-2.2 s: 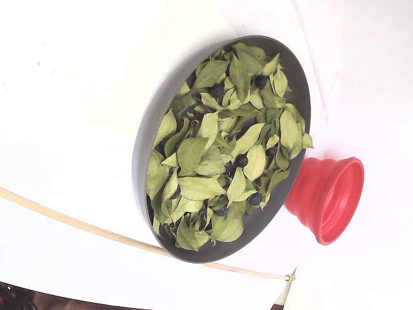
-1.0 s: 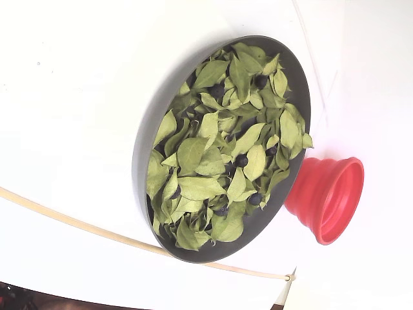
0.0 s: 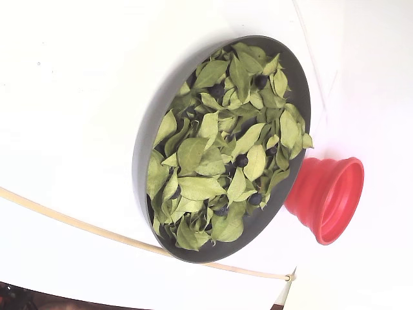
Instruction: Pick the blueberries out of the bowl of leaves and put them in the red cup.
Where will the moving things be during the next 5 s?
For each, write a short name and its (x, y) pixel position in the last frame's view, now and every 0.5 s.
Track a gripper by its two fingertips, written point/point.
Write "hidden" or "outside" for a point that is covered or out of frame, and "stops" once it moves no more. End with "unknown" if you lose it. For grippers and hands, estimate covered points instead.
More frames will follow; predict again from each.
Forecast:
gripper: outside outside outside outside outside outside (288, 304)/(287, 299) (274, 289)/(273, 284) (263, 272)/(261, 267) (253, 256)/(251, 250) (236, 248)/(232, 242)

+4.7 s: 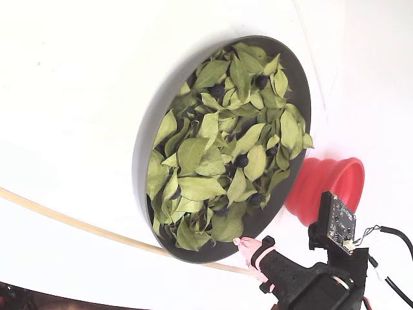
gripper: (246, 252)/(243, 246) (230, 246)/(227, 240) (210, 239)/(206, 233) (207, 225)/(203, 219) (202, 218)/(198, 212) (194, 211)/(190, 205) (191, 204)/(186, 198) (186, 201)/(181, 195) (187, 196)/(182, 191) (184, 204)/(179, 198) (193, 199)/(189, 193)

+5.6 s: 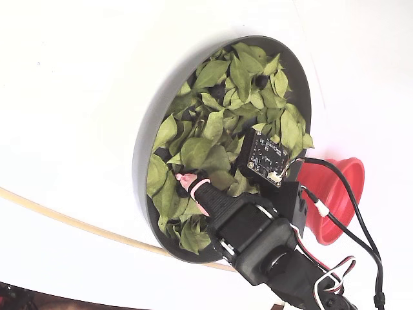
oval green leaf: (168, 188) (166, 188) (164, 188) (161, 187) (160, 185) (159, 183) (169, 174) (178, 171) (192, 175) (210, 188) (228, 196)
gripper: (199, 191)/(195, 185) (189, 199)/(185, 193) (189, 197)/(184, 191) (184, 195)/(179, 189) (185, 195)/(183, 191) (183, 201)/(180, 198) (196, 197)/(193, 193) (203, 203)/(201, 200) (224, 205)/(222, 202) (241, 214)/(239, 211) (256, 222)/(254, 219)

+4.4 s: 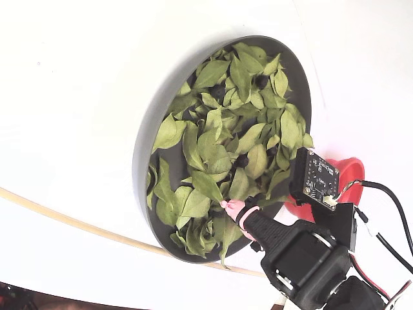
oval green leaf: (207, 186) (223, 194) (247, 204) (279, 199) (307, 195) (328, 192) (352, 190) (352, 195) (349, 199) hidden hidden
gripper: (238, 212)/(236, 209) (254, 220)/(252, 217) (274, 229)/(272, 226) (295, 229)/(293, 226) (323, 222)/(322, 219) (344, 215)/(343, 212) (366, 214)/(365, 211) (370, 217)/(370, 214) (356, 224)/(355, 221) (355, 222)/(352, 213) (351, 215)/(347, 206)

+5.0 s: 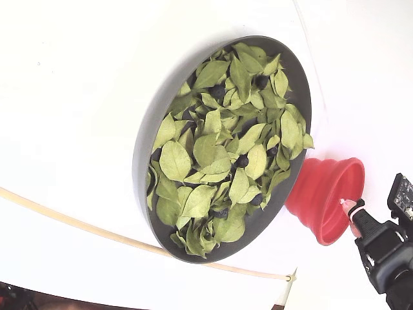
gripper: (351, 215)/(347, 206) (330, 216)/(326, 208) (322, 203)/(318, 195) (308, 194)/(303, 187) (288, 190)/(283, 184) (272, 188)/(267, 182) (261, 183)/(256, 177) (259, 176)/(254, 169) (257, 170)/(252, 164) (249, 169)/(244, 162) (251, 165)/(246, 158)

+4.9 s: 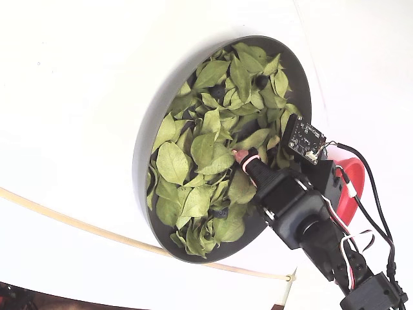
gripper: (251, 165)/(246, 158) (255, 162)/(250, 155) (246, 168)/(241, 161) (244, 168)/(241, 165) (242, 170)/(241, 168) (243, 169)/(242, 167) (244, 166)/(243, 165) (255, 163)/(254, 161) (252, 166)/(248, 161) (250, 169)/(247, 164) (245, 178)/(241, 173)

